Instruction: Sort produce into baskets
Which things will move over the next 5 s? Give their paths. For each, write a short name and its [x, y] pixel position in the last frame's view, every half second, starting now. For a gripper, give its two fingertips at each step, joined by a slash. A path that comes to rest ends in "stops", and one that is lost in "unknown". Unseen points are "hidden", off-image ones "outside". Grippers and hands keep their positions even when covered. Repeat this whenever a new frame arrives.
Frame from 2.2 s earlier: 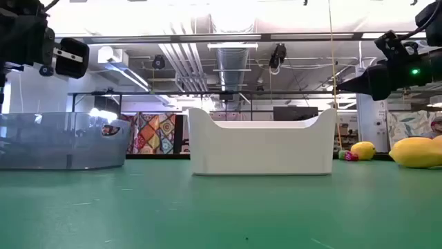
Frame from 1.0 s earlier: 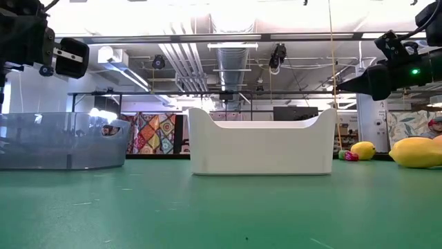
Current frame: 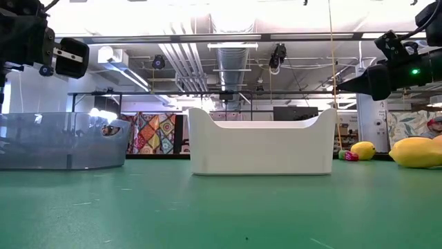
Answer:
large yellow lemon: [417, 152] [417, 152] [417, 152] [417, 152] [417, 152] [417, 152] [419, 152] [419, 153] [414, 144] [370, 110] [286, 80]
robot's right gripper: [338, 93]/[338, 93] [338, 93]/[338, 93] [337, 92]/[337, 92] [328, 62]/[328, 62] [374, 97]/[374, 97] [411, 122]/[410, 124] [418, 141]/[418, 140] [424, 152]/[423, 150] [422, 156]/[423, 153] [344, 97]/[350, 101] [285, 77]/[286, 87]

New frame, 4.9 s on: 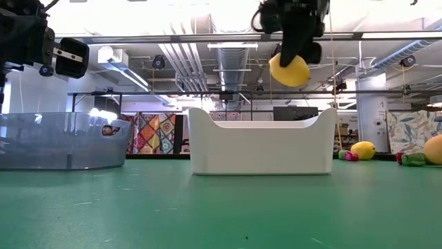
large yellow lemon: [289, 70] [274, 120] [274, 139] hidden hidden hidden hidden hidden hidden hidden hidden
orange mango: [439, 149] [439, 149] [439, 149] [439, 149] [439, 149] [439, 149] [439, 150] [439, 150] [437, 147] [384, 112] [291, 81]
white plastic basket: [262, 145] [262, 145] [262, 145] [262, 145] [262, 145] [262, 145] [262, 145] [262, 145] [262, 145] [256, 145] [245, 145]
robot's right gripper: [285, 69]/[288, 80] [271, 124]/[271, 127] [268, 147]/[268, 147] [274, 140]/[273, 141] [345, 82]/[341, 84] [440, 123]/[437, 111] outside outside outside [391, 114]/[390, 109] [265, 46]/[268, 58]

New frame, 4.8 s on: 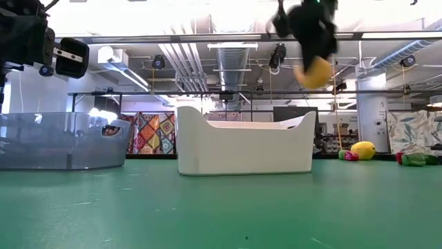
orange mango: [313, 73] [258, 94] [224, 107] hidden hidden hidden hidden hidden hidden hidden hidden
yellow lemon: [363, 151] [363, 151] [363, 151] [363, 151] [363, 151] [363, 151] [363, 151] [363, 151] [363, 151] [360, 144] [308, 86]
white plastic basket: [245, 145] [245, 145] [245, 145] [248, 145] [254, 145] [260, 145] stops
robot's right gripper: [301, 69]/[306, 75] [234, 79]/[234, 85] [220, 129]/[219, 126] [244, 108]/[241, 104] [278, 130]/[276, 121] [301, 124]/[300, 122] [328, 113]/[340, 107] [355, 138]/[365, 131] [356, 148]/[367, 139] [362, 149]/[370, 142] [306, 89]/[313, 90]

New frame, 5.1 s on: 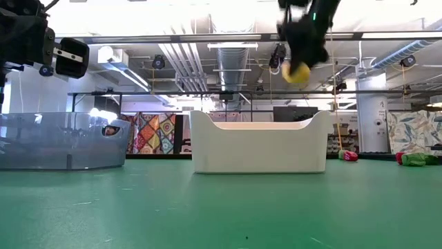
yellow lemon: [296, 72] [264, 82] [256, 127] hidden hidden hidden hidden hidden hidden hidden hidden
robot's right gripper: [288, 71]/[293, 76] [257, 89]/[260, 96] [252, 135]/[255, 136] [256, 147]/[259, 146] [305, 69]/[302, 82] outside outside outside outside outside outside

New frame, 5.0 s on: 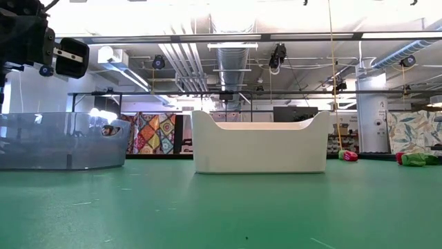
yellow lemon: hidden hidden [386, 31] [266, 90] [255, 118] hidden hidden hidden hidden hidden hidden
robot's left gripper: [38, 25]/[38, 25] [38, 25]/[38, 25] [38, 25]/[38, 25] [38, 25]/[38, 25] [38, 25]/[38, 25] [38, 25]/[38, 25] outside [113, 20]/[113, 20] [113, 64]/[114, 64] [101, 97]/[111, 101] [96, 117]/[98, 122]
robot's right gripper: outside outside [370, 35]/[349, 44] [261, 107]/[260, 105] [244, 141]/[245, 137] [238, 145]/[241, 140] [240, 78]/[244, 84] [278, 6]/[288, 12] [277, 34]/[293, 33] [285, 68]/[301, 66] [285, 56]/[304, 55]

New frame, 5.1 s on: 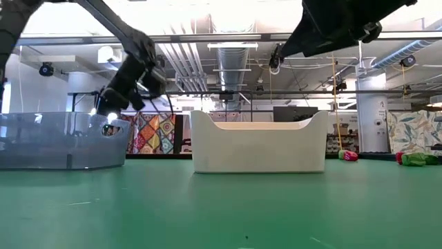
orange mango: hidden hidden hidden hidden hidden [145, 117] [209, 77] [260, 67] [270, 103] [272, 119] [276, 121]
robot's left gripper: [95, 122]/[95, 126] [102, 131]/[96, 132] [99, 146]/[92, 145] [104, 153]/[99, 154] [106, 147]/[102, 149] [141, 122]/[145, 120] [216, 84]/[217, 77] [264, 91]/[268, 80] [270, 120]/[277, 111] [270, 139]/[279, 130] [268, 100]/[277, 80]
robot's right gripper: [284, 54]/[304, 53] [273, 27]/[296, 24] [270, 36]/[293, 32] [271, 41]/[293, 36] [271, 42]/[293, 36] [271, 42]/[293, 36] [273, 47]/[292, 39] outside/[316, 1] outside/[316, 1] outside/[316, 3] outside/[316, 4]

